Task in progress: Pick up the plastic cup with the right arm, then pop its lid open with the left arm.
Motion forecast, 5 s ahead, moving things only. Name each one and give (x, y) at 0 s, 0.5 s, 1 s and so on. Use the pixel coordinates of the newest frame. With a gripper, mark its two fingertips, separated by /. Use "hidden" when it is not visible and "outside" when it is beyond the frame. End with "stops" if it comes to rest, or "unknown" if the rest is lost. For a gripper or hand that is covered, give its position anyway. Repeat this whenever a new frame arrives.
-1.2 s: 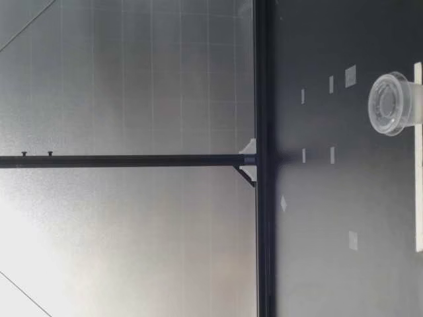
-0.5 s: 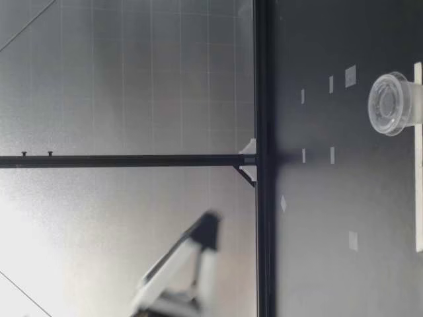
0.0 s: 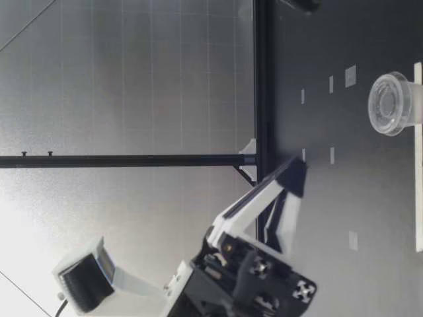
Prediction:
clear plastic cup: (398, 104) (398, 104) (398, 104) (400, 104) (404, 104) (405, 108) (373, 104) (250, 87) (247, 109) (236, 102) (193, 88)
clear plastic lid: (389, 104) (389, 104) (389, 104) (393, 109) (399, 120) (400, 120) (367, 115) (236, 92) (233, 113) hidden hidden
left gripper: (301, 160)/(295, 158) (349, 133)/(343, 131) (371, 123)/(364, 121) (382, 122)/(376, 120) (390, 124)/(383, 122) (388, 131)/(382, 129) (340, 141)/(341, 141) (237, 145)/(274, 152) (183, 131)/(260, 134) (202, 139)/(253, 140) (239, 147)/(243, 152)
right gripper: (319, 3)/(310, 11) (385, 41)/(368, 51) (411, 56)/(389, 65) (414, 66)/(392, 73) (413, 84)/(393, 89) (422, 105)/(404, 102) (392, 101)/(376, 101) (270, 91)/(266, 96) (270, 120)/(264, 120) (259, 117)/(255, 116) (215, 103)/(219, 104)

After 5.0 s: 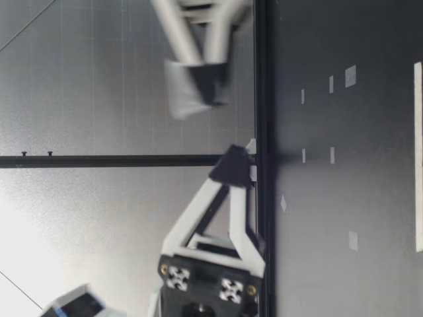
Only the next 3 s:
clear plastic cup: (193, 88) (184, 89) (184, 95) stops
left gripper: (239, 147)/(243, 152) (211, 174)/(210, 174) stops
right gripper: (215, 103)/(219, 104) (200, 104)/(208, 110) (200, 111)/(208, 117) stops

